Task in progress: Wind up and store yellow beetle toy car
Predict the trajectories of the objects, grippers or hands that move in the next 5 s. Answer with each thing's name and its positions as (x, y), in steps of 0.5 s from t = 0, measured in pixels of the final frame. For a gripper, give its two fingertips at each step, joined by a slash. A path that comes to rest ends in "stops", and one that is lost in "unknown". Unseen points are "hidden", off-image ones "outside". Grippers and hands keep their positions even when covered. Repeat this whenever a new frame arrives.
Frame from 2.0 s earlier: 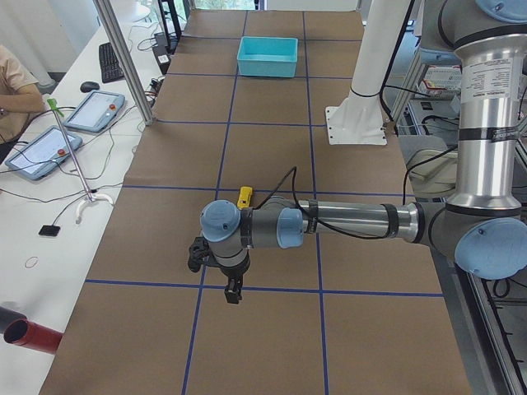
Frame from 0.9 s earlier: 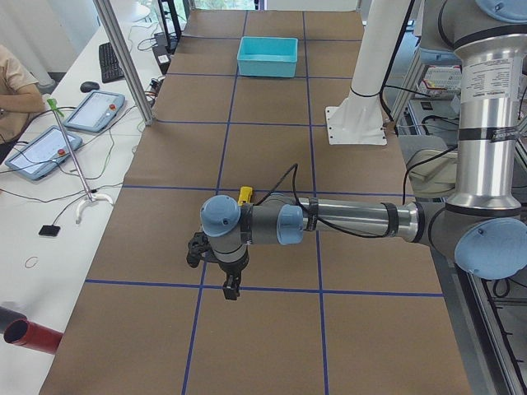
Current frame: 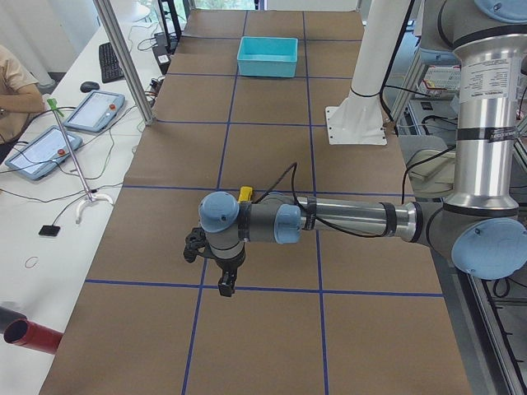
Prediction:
robot's left gripper: (232, 291)/(240, 262) (230, 281)/(239, 253) (224, 228)/(239, 209) (224, 185)/(243, 174) (240, 171)/(260, 166) (233, 174)/(255, 176) (231, 182)/(252, 186) (232, 185)/(253, 189) (234, 186)/(255, 189) (236, 191)/(256, 193) (238, 192)/(255, 194)

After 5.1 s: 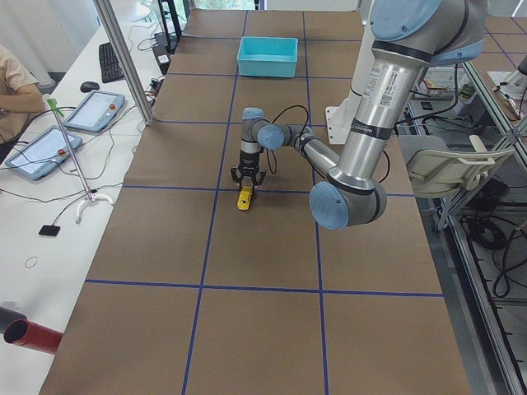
yellow beetle toy car: (245, 197) (245, 191) (245, 185) (247, 175) (256, 158) (258, 158) (258, 159) (257, 160) (256, 161) (256, 164) (257, 169)
robot's left gripper: (240, 192)/(254, 194) (244, 187)/(255, 188) (243, 177)/(254, 179) (241, 169)/(253, 170) (250, 153)/(261, 153) (255, 152)/(265, 152) (254, 153)/(264, 154) (252, 154)/(263, 154) (252, 155)/(262, 155) (251, 157)/(262, 158) (250, 162)/(261, 162)

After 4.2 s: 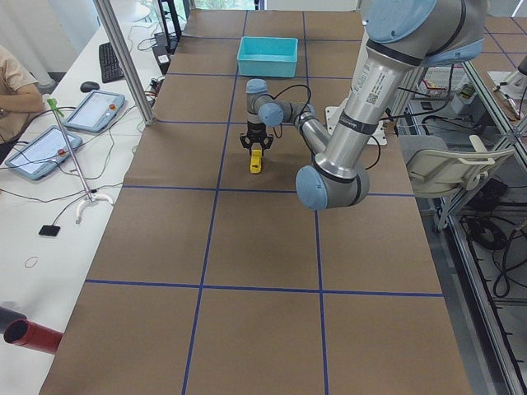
yellow beetle toy car: (256, 161) (256, 166) (257, 171) (257, 175) (256, 180) (255, 185) (255, 189) (256, 192) (256, 196) (256, 199) (256, 202)
robot's left gripper: (251, 155)/(262, 156) (251, 159)/(261, 159) (250, 164)/(261, 165) (253, 169)/(263, 170) (252, 174)/(263, 174) (250, 179)/(262, 180) (251, 182)/(262, 184) (251, 186)/(262, 188) (252, 190)/(263, 191) (252, 193)/(263, 194) (252, 196)/(264, 198)

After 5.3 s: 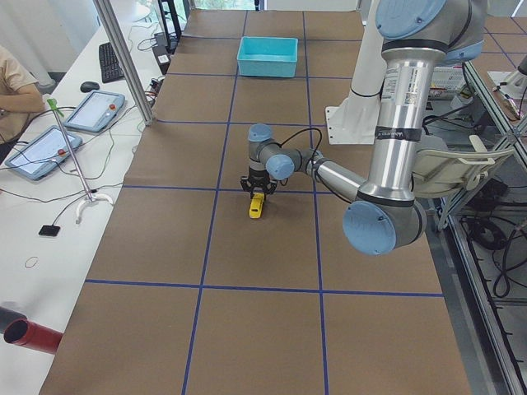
yellow beetle toy car: (257, 205) (267, 166) (277, 127) (287, 89) (289, 87) stops
robot's left gripper: (253, 198)/(264, 199) (252, 200)/(263, 202) (245, 198)/(266, 201) (239, 198)/(261, 201) (227, 204)/(250, 204) (217, 213)/(238, 204) (211, 230)/(224, 210) (225, 265)/(232, 239) (245, 285)/(246, 256) (245, 286)/(246, 257) (246, 278)/(246, 248)
robot's right gripper: (258, 16)/(258, 9) (258, 16)/(258, 9) (258, 16)/(258, 9) (258, 16)/(258, 9) (257, 16)/(257, 9) (251, 16)/(251, 8) (241, 18)/(241, 10) (255, 33)/(251, 26) (279, 59)/(268, 51) (288, 74)/(273, 69) (294, 81)/(278, 78)

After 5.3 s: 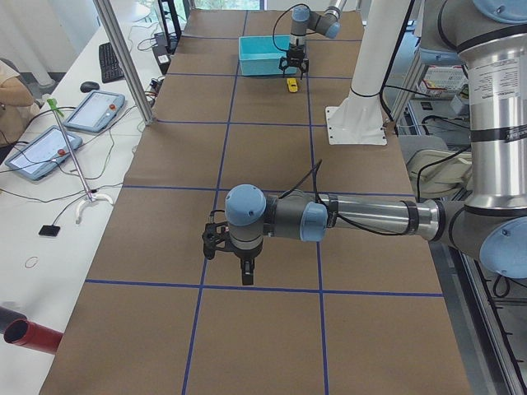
yellow beetle toy car: (292, 85) (292, 85) (292, 85) (292, 85) (292, 85) (293, 85) (293, 85) (282, 69) (268, 48) stops
robot's left gripper: (247, 278)/(248, 248) (250, 281)/(250, 251) (250, 280)/(250, 250) (251, 281)/(251, 251) (255, 284)/(254, 254) (257, 288)/(255, 258) stops
robot's right gripper: (299, 83)/(282, 81) (306, 84)/(290, 83) (307, 82)/(291, 83) (303, 82)/(288, 82) (302, 83)/(286, 83) (301, 86)/(286, 86) (297, 88)/(289, 88) (290, 84)/(282, 84) (273, 56)/(264, 56) (275, 40)/(267, 41) (275, 44)/(268, 45)

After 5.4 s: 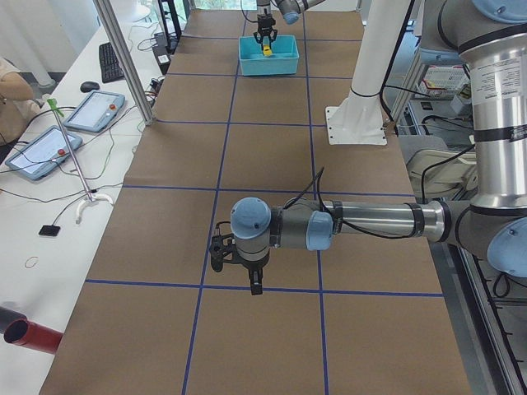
robot's right gripper: (271, 52)/(264, 53) (268, 59)/(261, 60) (271, 60)/(259, 62) (269, 49)/(254, 50) (253, 25)/(241, 22) (245, 15)/(243, 8) (252, 17)/(252, 9) (256, 16)/(257, 9) (258, 12)/(260, 6) stops

